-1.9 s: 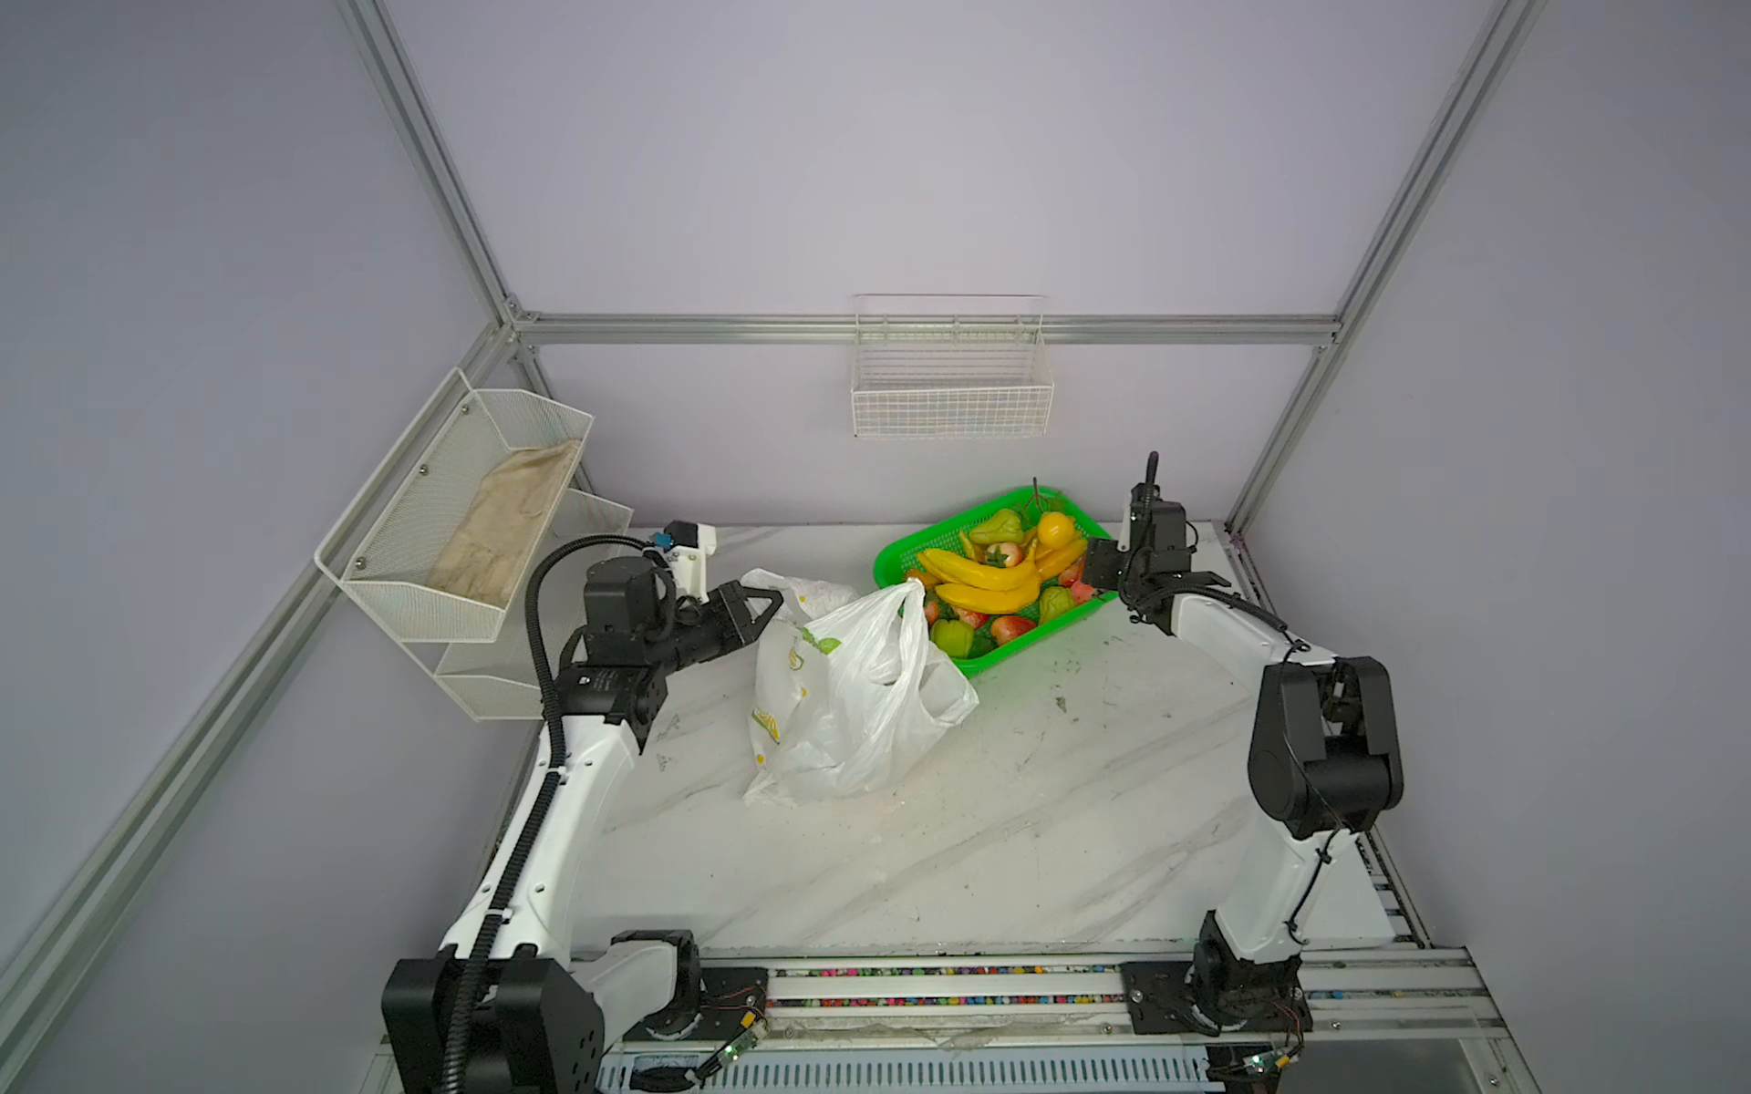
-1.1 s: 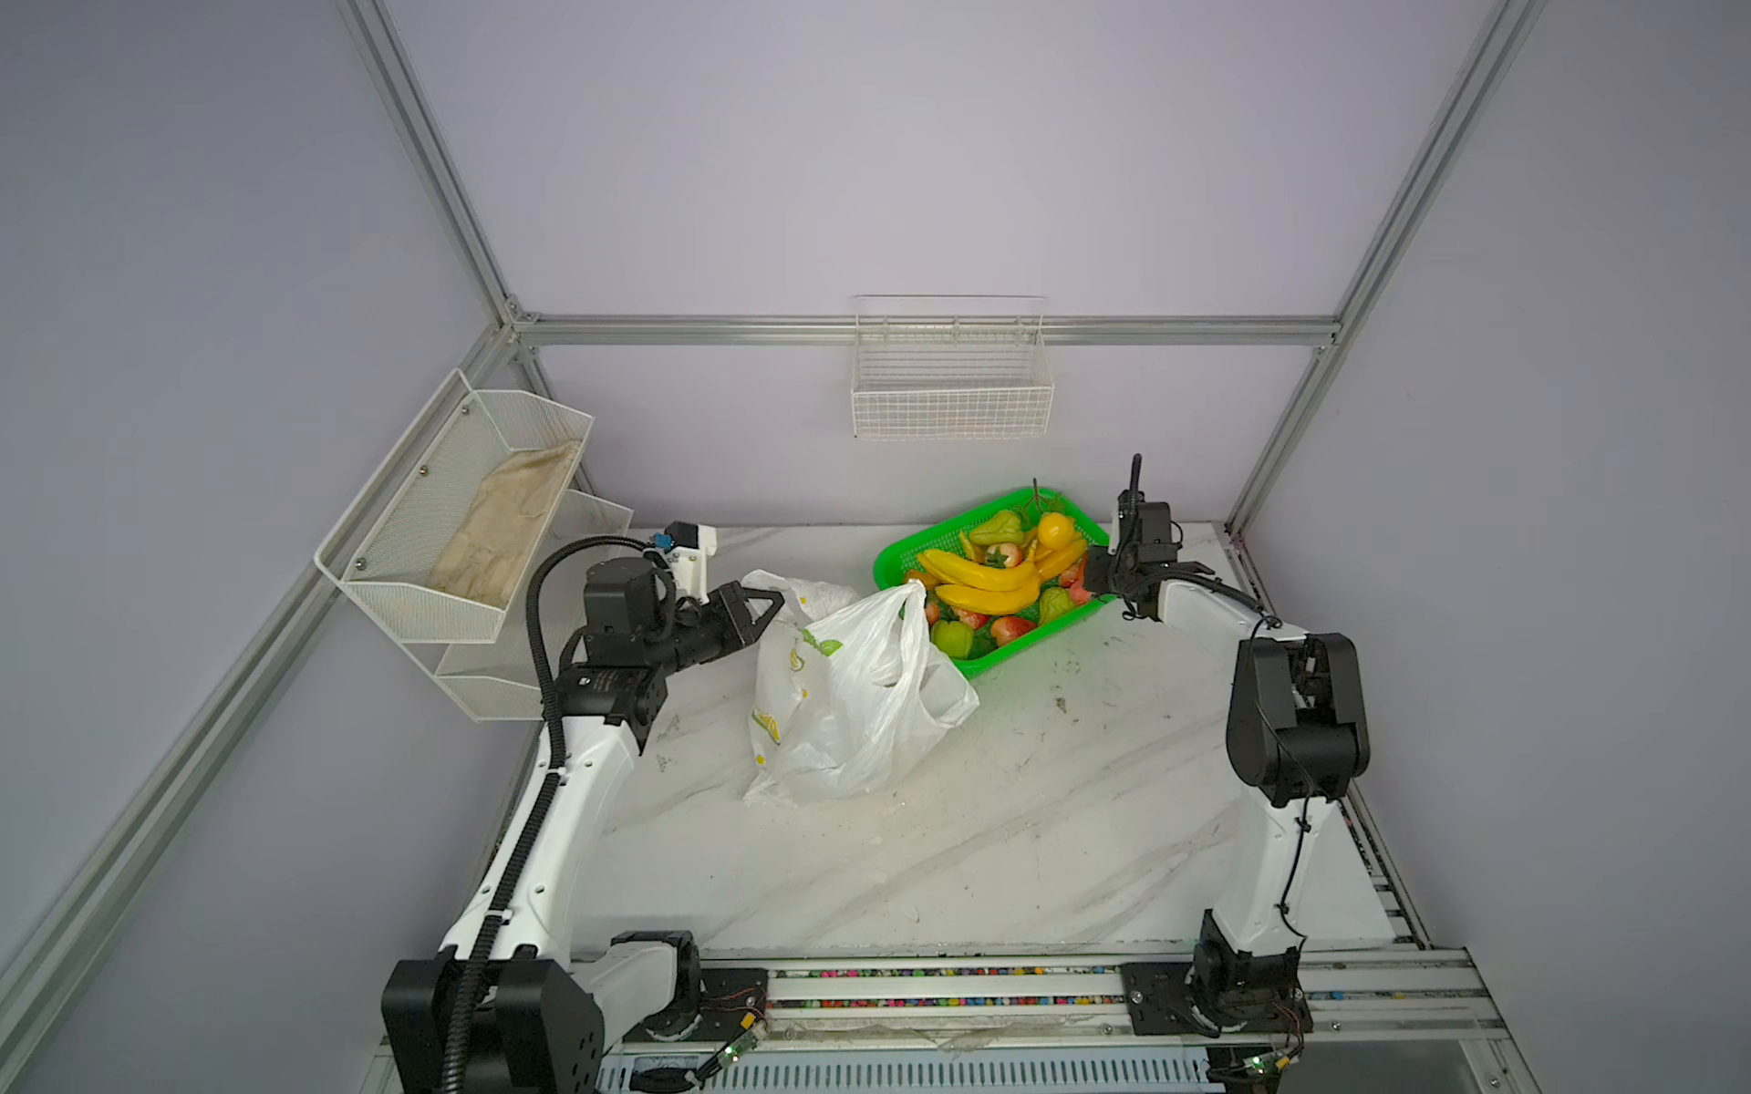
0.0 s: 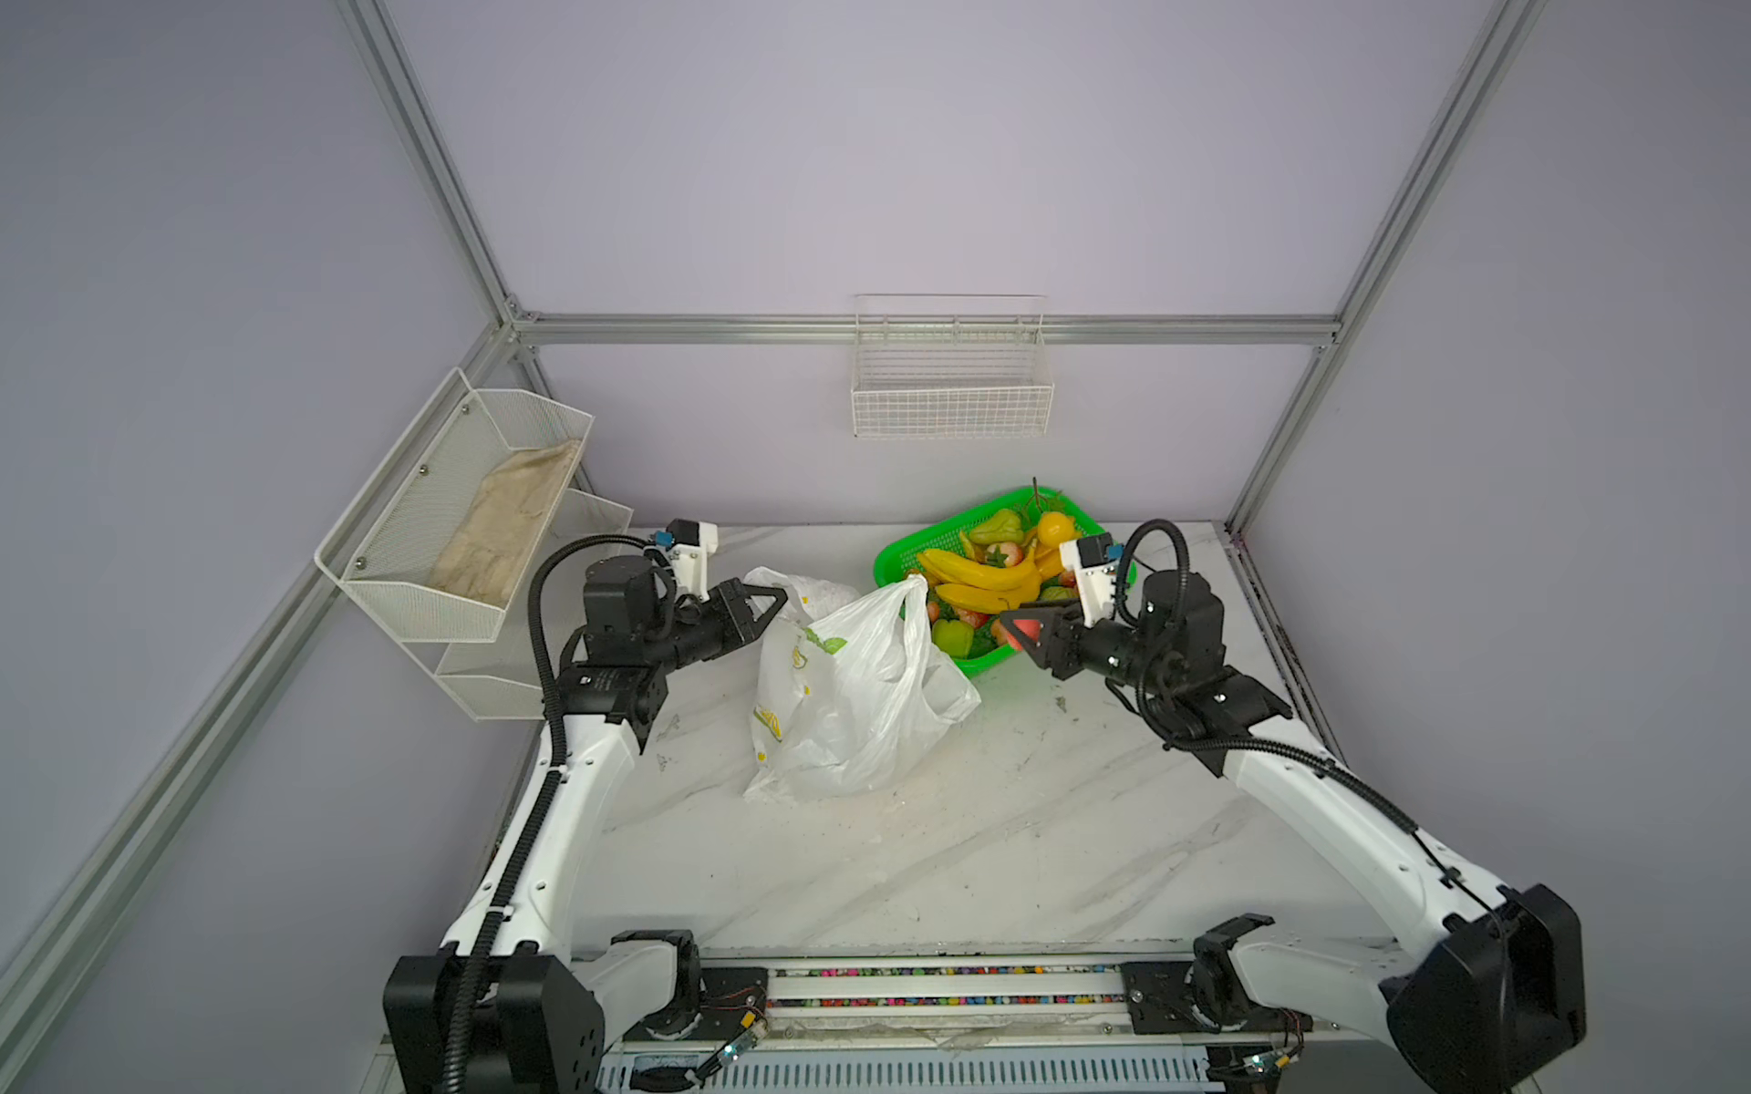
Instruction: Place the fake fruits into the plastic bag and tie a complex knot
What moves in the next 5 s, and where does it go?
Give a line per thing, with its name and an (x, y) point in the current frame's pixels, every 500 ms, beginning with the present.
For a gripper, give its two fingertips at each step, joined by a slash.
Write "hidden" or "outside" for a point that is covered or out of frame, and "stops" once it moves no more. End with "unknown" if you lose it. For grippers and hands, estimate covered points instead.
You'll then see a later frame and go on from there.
small red fruit: (1020, 632) (955, 711) (938, 680) hidden hidden hidden hidden hidden hidden hidden hidden
robot's right gripper: (1005, 612)/(1021, 604) (928, 703)/(938, 687) (903, 662)/(916, 649) (850, 687)/(868, 671) (864, 682)/(891, 656) (949, 648)/(973, 619) (1042, 562)/(1085, 555) (1034, 527)/(1084, 526) (1032, 513)/(1073, 512) (1031, 516)/(1061, 515) (1058, 503)/(1090, 502)

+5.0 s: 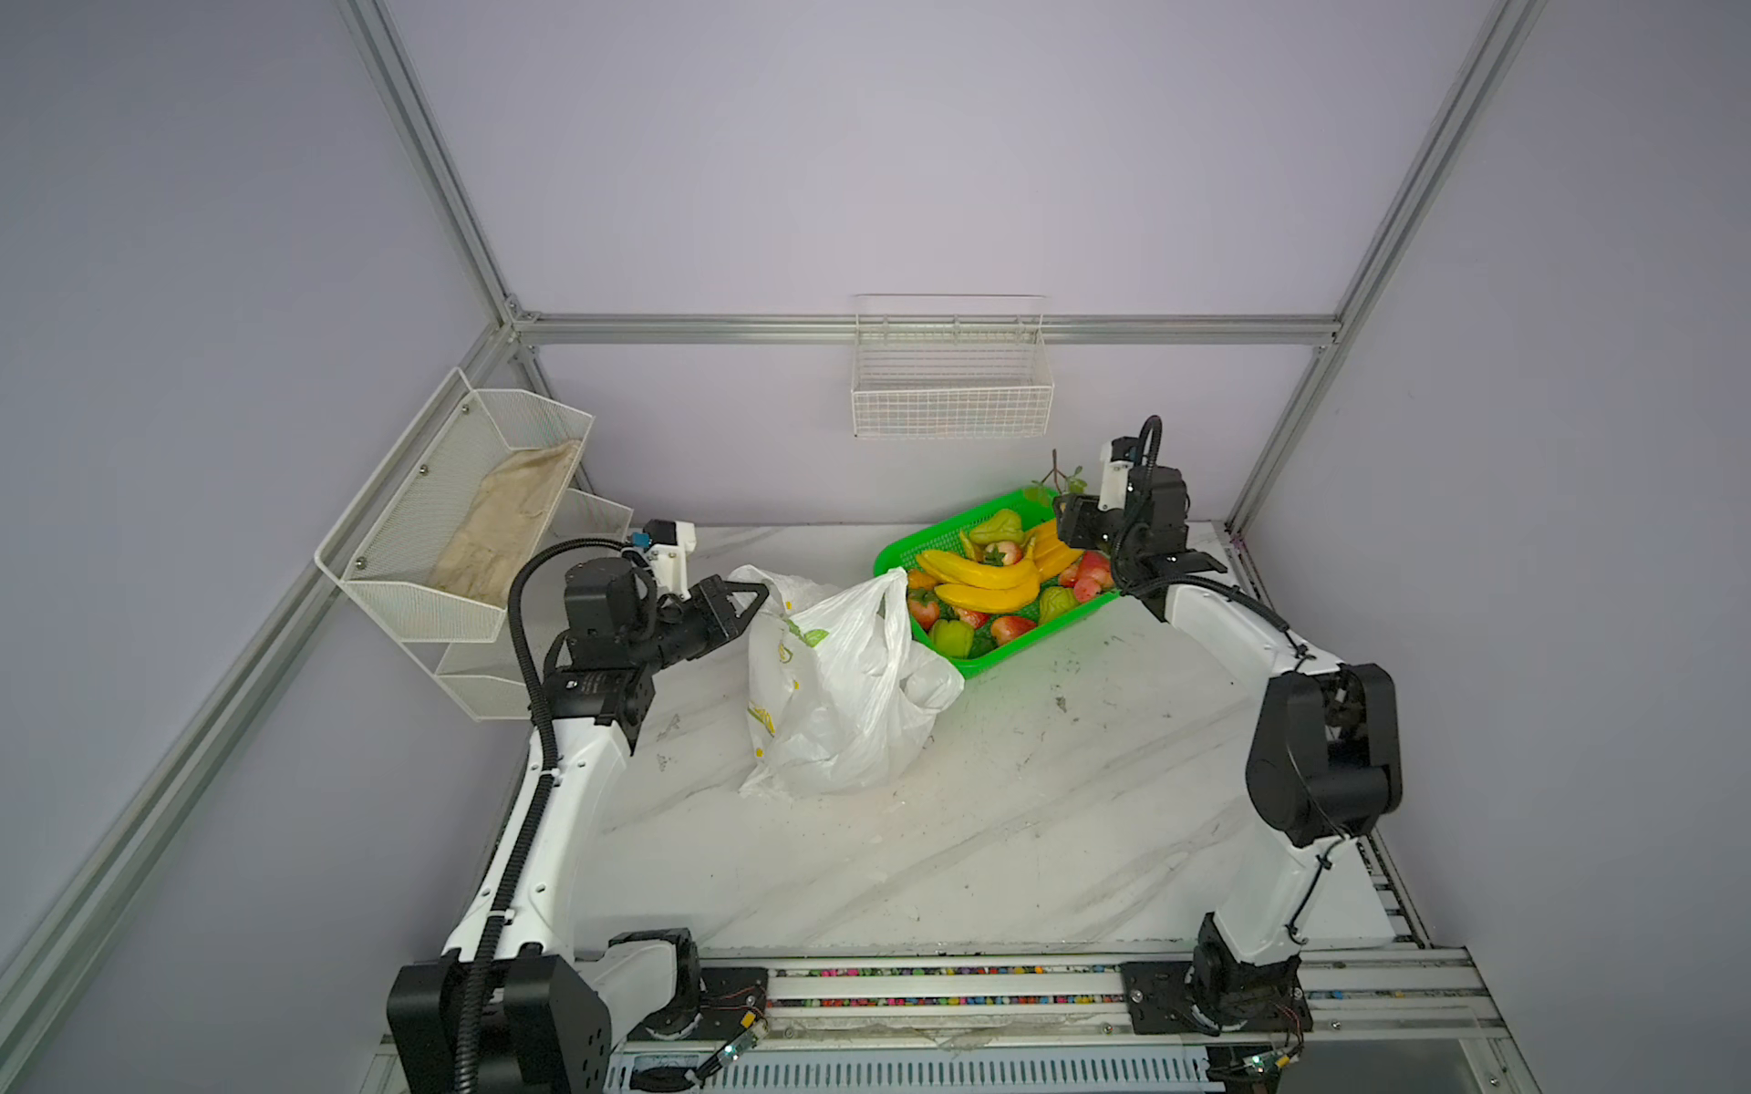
orange fruit with leafy stem: (1075, 517) (1051, 606) (1027, 695) (1006, 721) (996, 696) (1000, 715) (987, 696) (965, 660) (949, 681) (944, 705) (938, 697)
robot's left gripper: (765, 590)/(765, 590) (774, 591)/(775, 591) (775, 591)/(776, 591) (776, 592)/(777, 592) (784, 594)/(784, 594) (784, 594)/(784, 594) (792, 597)/(793, 597) (800, 598)/(800, 598) stops
robot's right gripper: (1055, 500)/(1087, 499) (1029, 618)/(1053, 607) (1015, 707)/(1031, 685) (982, 721)/(1000, 700) (970, 693)/(993, 673) (979, 715)/(1004, 690) (962, 715)/(987, 689) (943, 652)/(971, 627) (933, 701)/(957, 677) (910, 698)/(928, 673) (922, 718)/(939, 687)

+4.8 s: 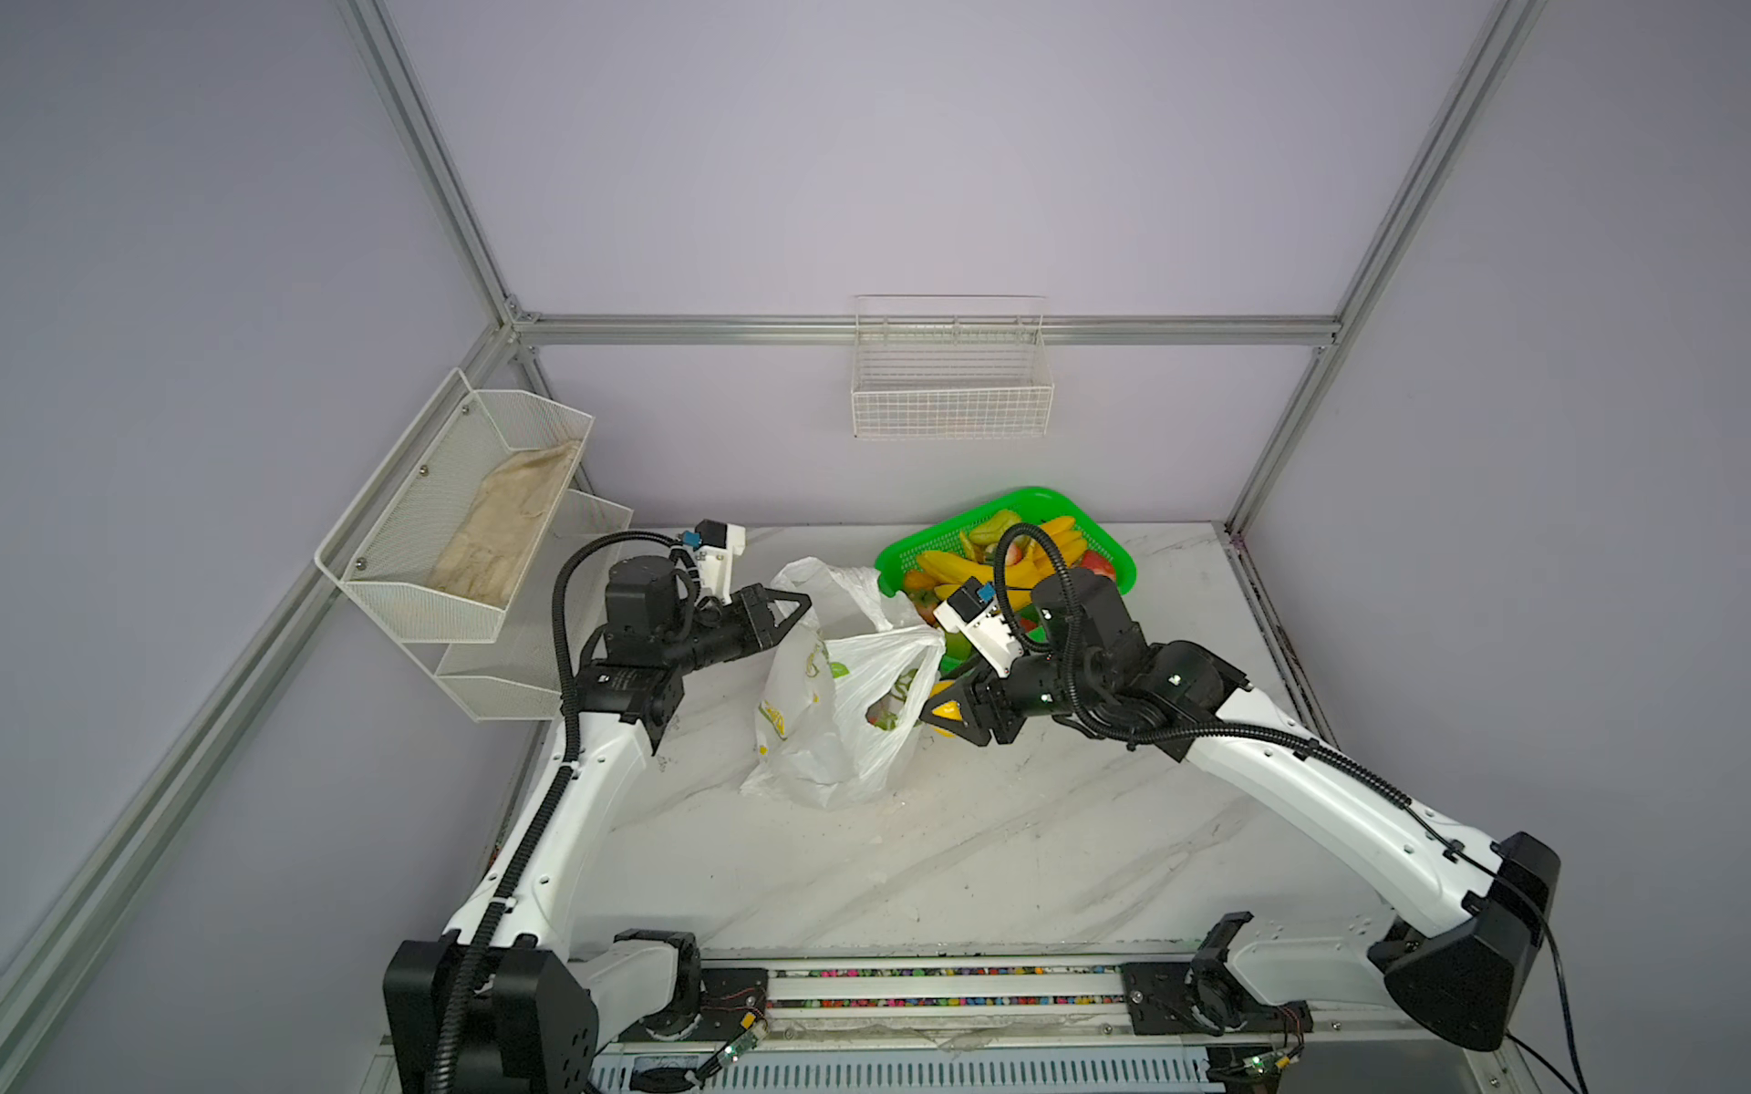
small red fruit: hidden (873, 700) (873, 700) (873, 700) hidden hidden (850, 670) stops
orange fruit with leafy stem: (944, 708) (925, 673) (912, 676) (906, 686) hidden hidden hidden (881, 766) stops
robot's left gripper: (808, 601)/(809, 600) (807, 600)/(808, 600) (807, 600)/(807, 600) (806, 600)/(807, 600) (806, 600)/(807, 600) (800, 602)/(800, 602) (745, 590)/(746, 590) stops
robot's right gripper: (918, 712)/(935, 683) (906, 687)/(925, 659) (872, 668)/(895, 647) (870, 677)/(895, 659) (860, 690)/(887, 676) (871, 681)/(912, 655) (934, 661)/(969, 628) (1059, 569)/(1103, 568) (1102, 567)/(1137, 572) (1099, 578)/(1116, 580) (1102, 581)/(1105, 581)

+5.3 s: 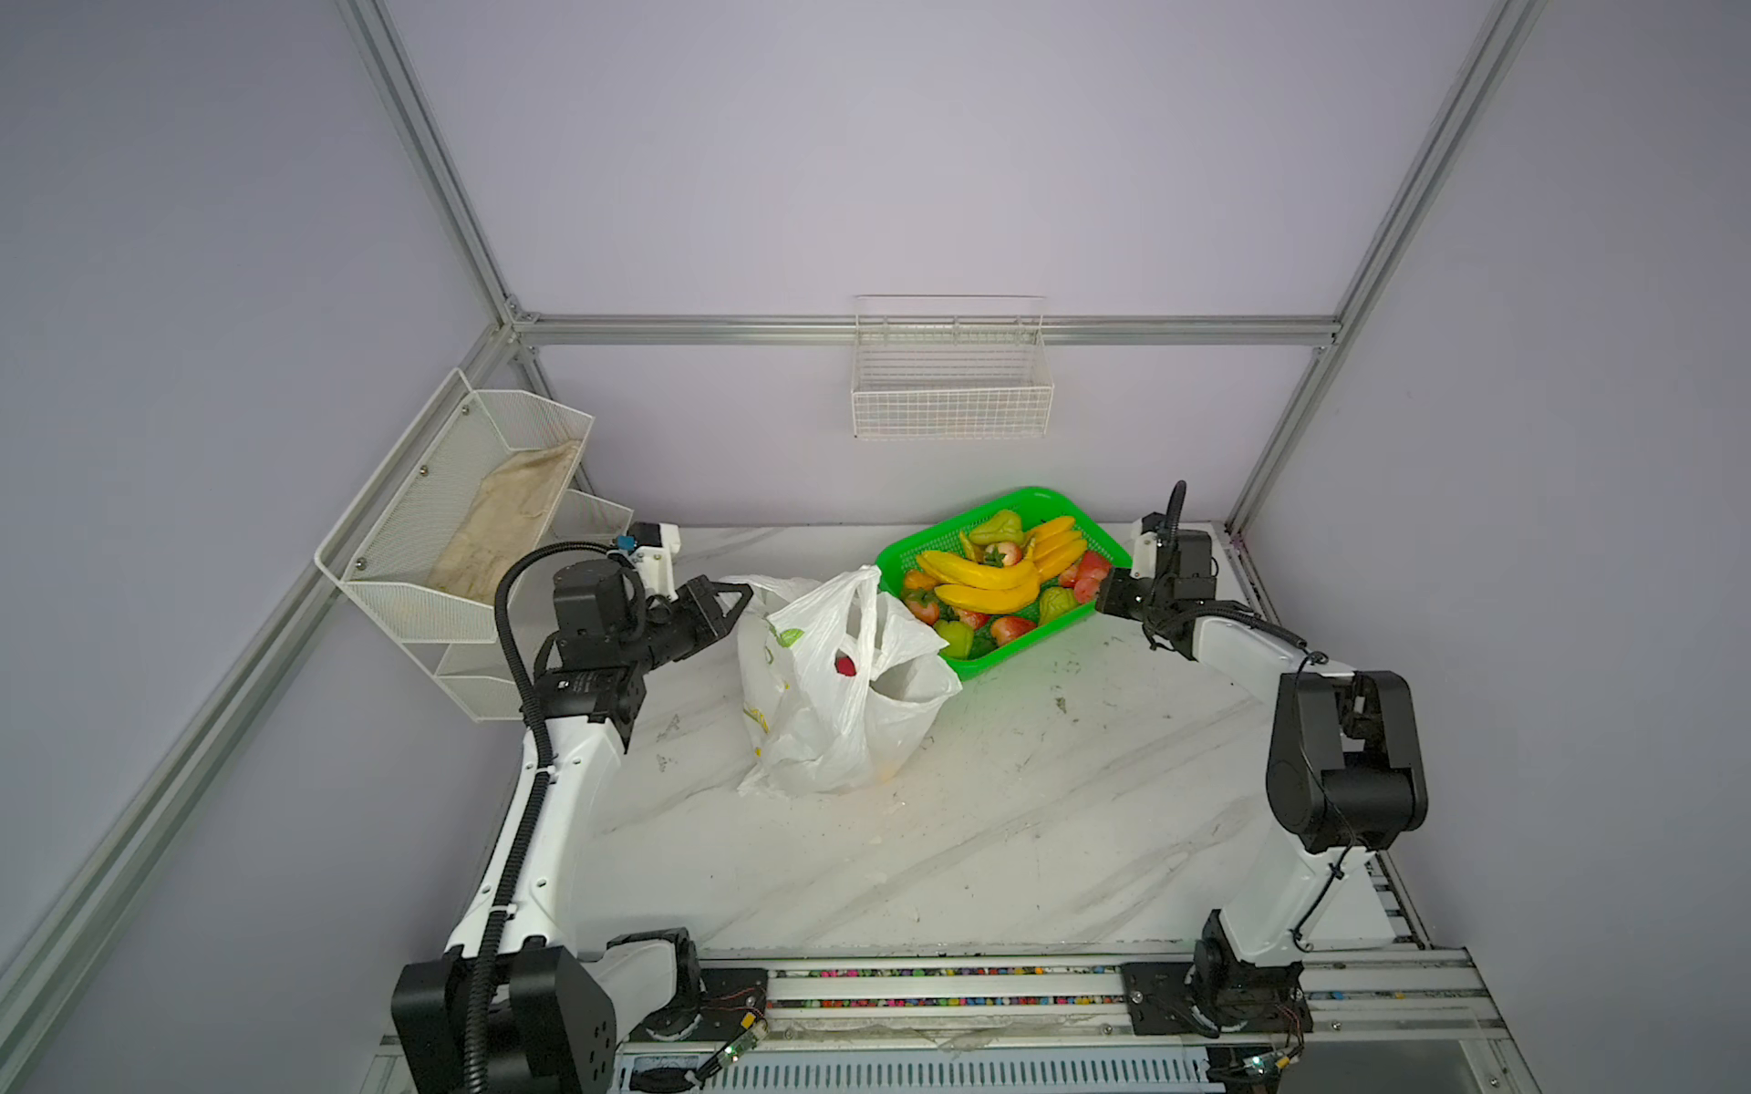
pink peach: (1084, 588) (1079, 558) (1016, 606) (938, 673) (892, 673) hidden hidden hidden hidden hidden hidden
robot's right gripper: (1101, 581)/(1102, 581) (1109, 544)/(1110, 544) (1021, 620)/(1021, 619) (955, 673)/(955, 672) (907, 654)/(907, 654) (857, 695)/(866, 687) (902, 684)/(919, 661) (923, 692)/(964, 634) (887, 661)/(921, 604) (881, 607)/(894, 584) (906, 601)/(906, 601)

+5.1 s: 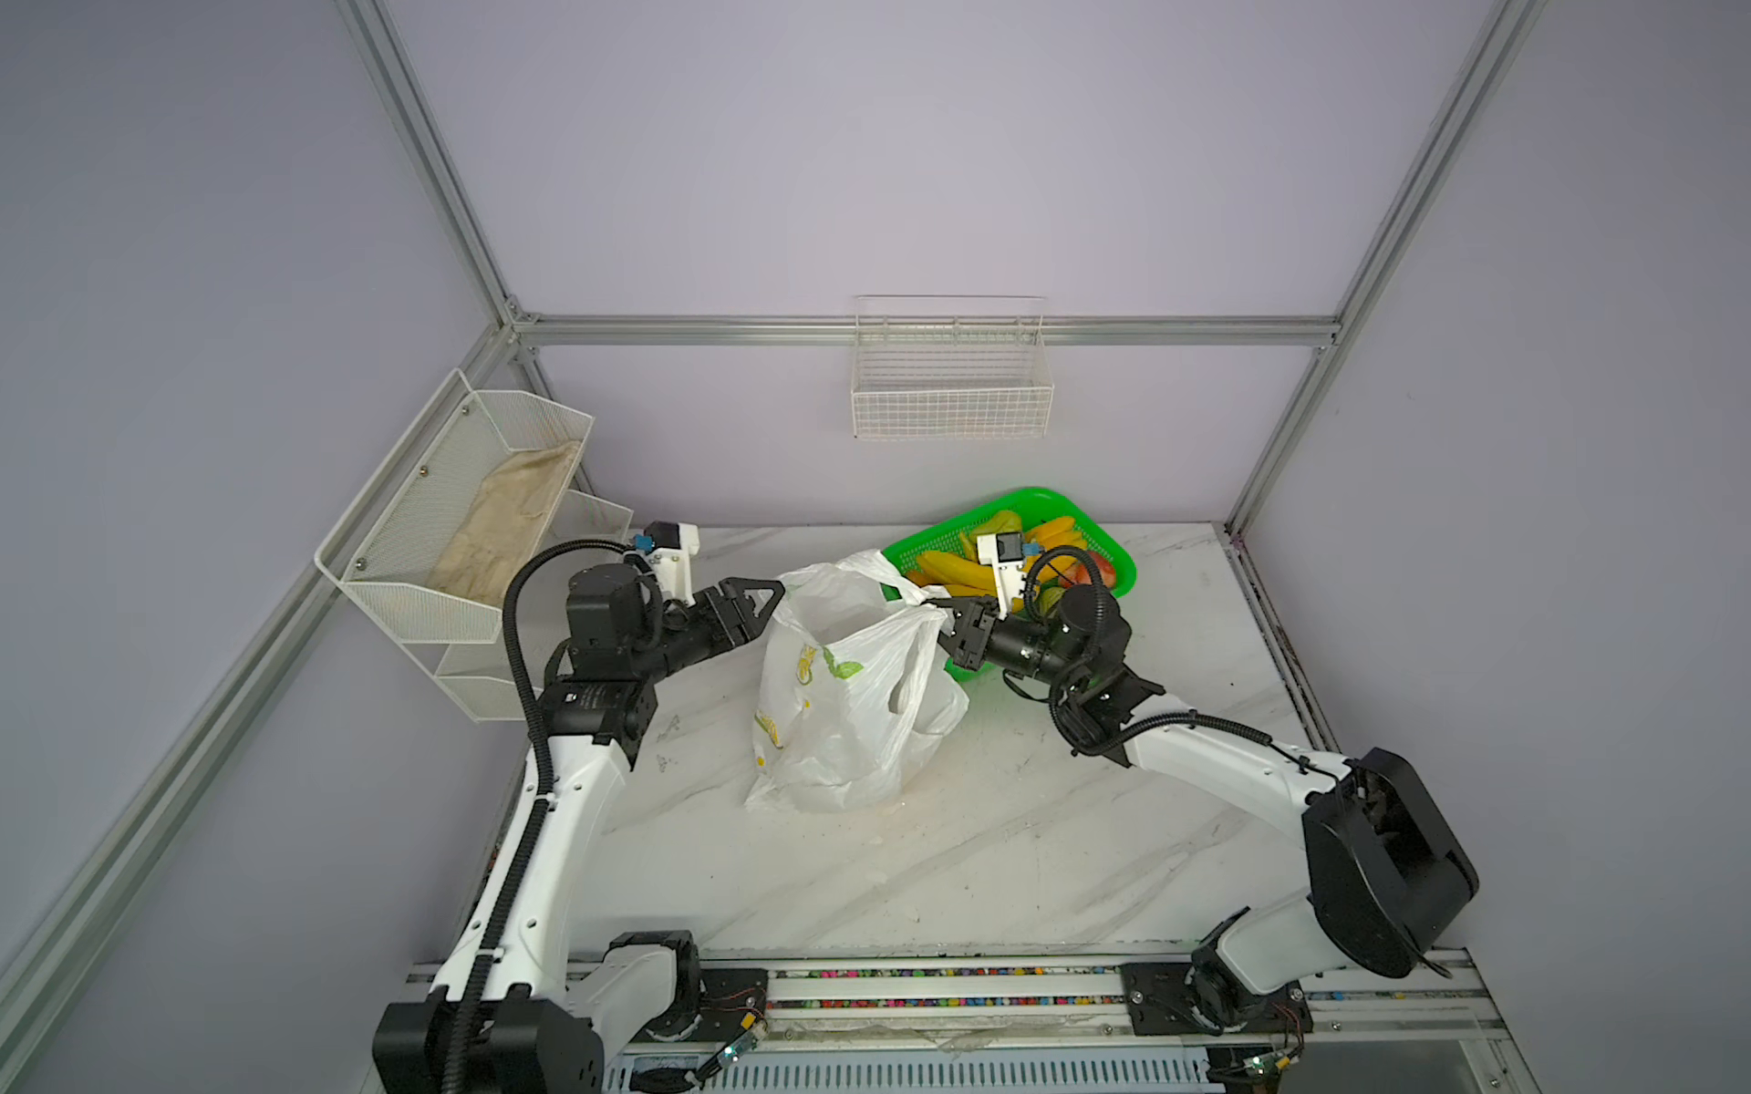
white plastic bag: (854, 686) (856, 687) (856, 689) (856, 689) (886, 681) (935, 695) (960, 701) stops
orange fruit with leafy stem: hidden hidden hidden hidden (867, 785) (914, 789) (930, 790) (913, 789) (897, 782) stops
robot's left gripper: (756, 599)/(782, 587) (819, 602)/(870, 625) (890, 632)/(930, 674) (914, 644)/(934, 667) (828, 557)/(829, 557) (872, 544)/(873, 544) (883, 546)/(884, 546) (893, 545)/(894, 545) (900, 539)/(901, 539) (889, 538)/(894, 539) (838, 541)/(886, 558)
robot's right gripper: (908, 606)/(908, 606) (905, 598)/(905, 598) (900, 604)/(900, 604) (898, 607)/(898, 607) (1009, 582)/(1009, 582) (1056, 587)/(1056, 587) (1047, 588)/(1064, 584) (1019, 554)/(1057, 526) (904, 632)/(940, 589) (886, 655)/(897, 638) (887, 654)/(888, 654)

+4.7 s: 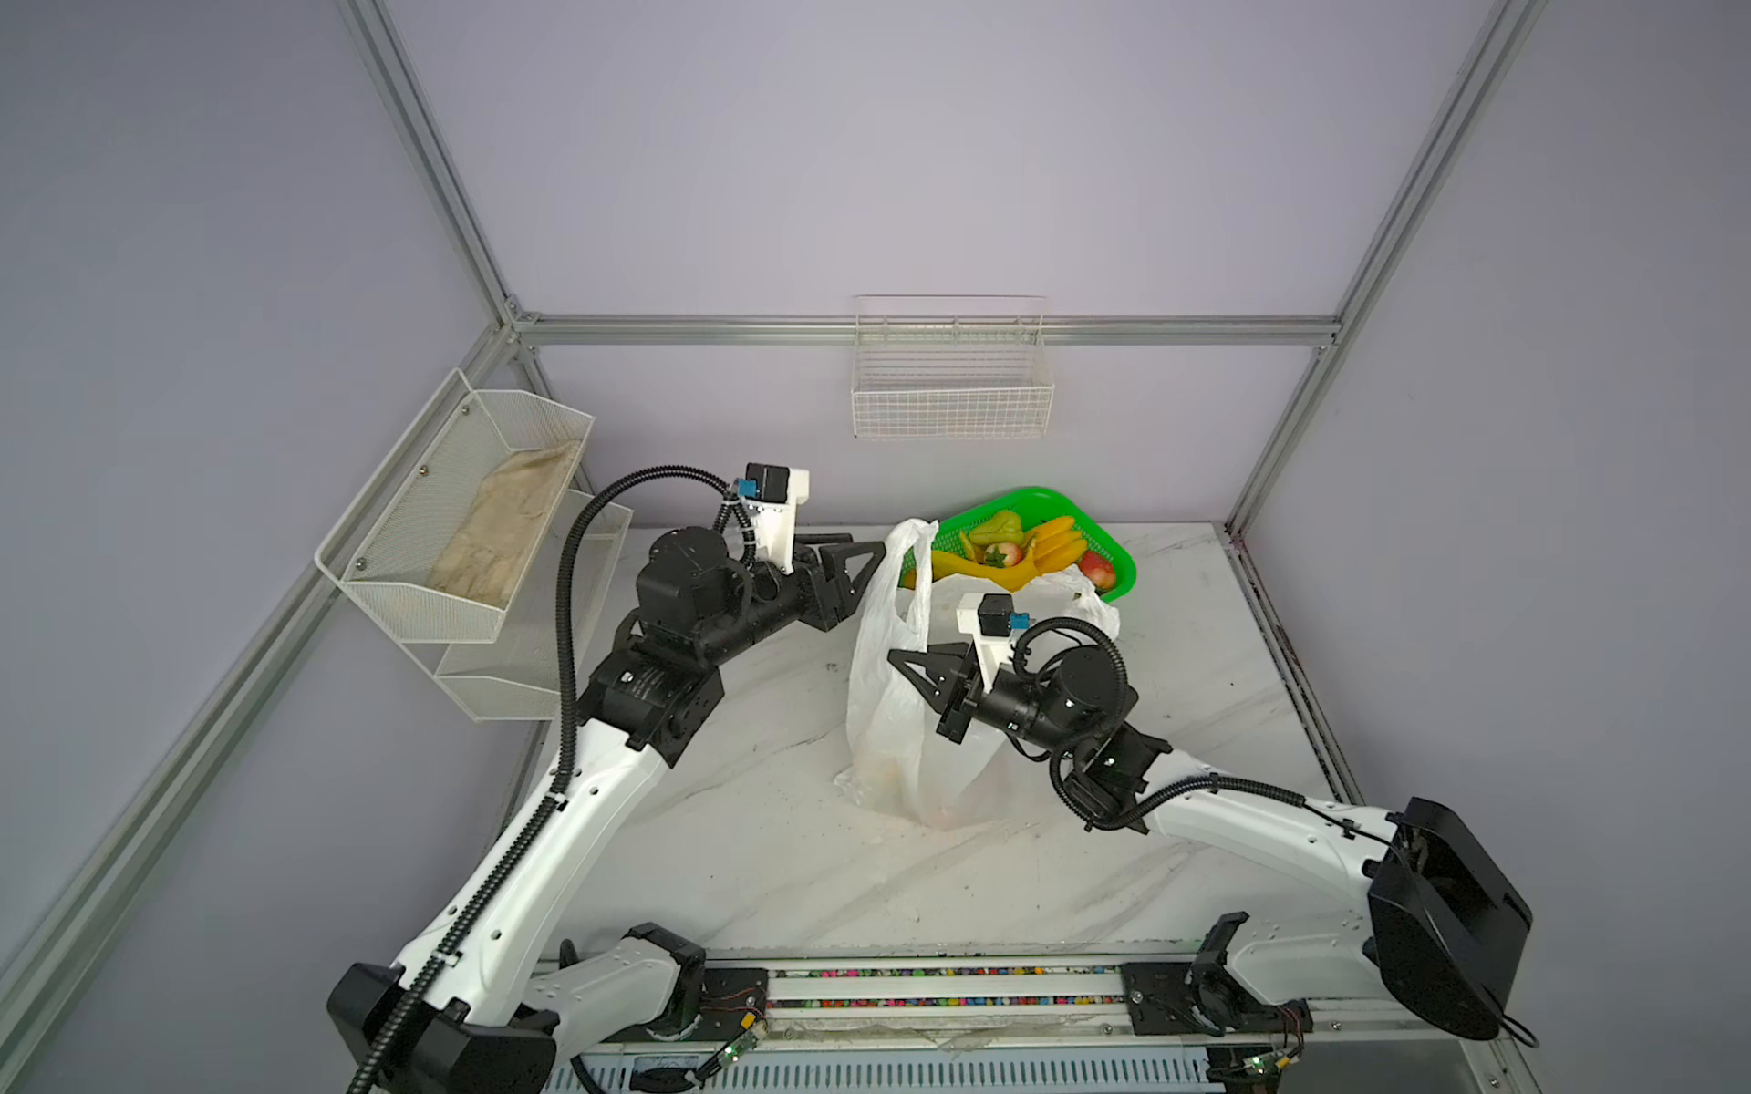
robot's left gripper: (853, 539)/(883, 548) (875, 537)/(934, 563) (906, 530)/(961, 571) (925, 548)/(981, 592) (947, 540)/(995, 582) (977, 547)/(983, 551) (949, 558)/(949, 558) (939, 563)/(940, 563) (926, 572)/(927, 572) (906, 566)/(907, 566) (919, 578)/(924, 579)
robot's right gripper: (890, 654)/(891, 653) (890, 658)/(890, 658) (901, 659)/(901, 659) (898, 659)/(899, 658) (899, 659)/(899, 658) (909, 652)/(910, 650) (920, 672)/(951, 626) (869, 665)/(901, 628) (853, 641)/(889, 624) (888, 655)/(899, 647) (908, 658)/(908, 656)

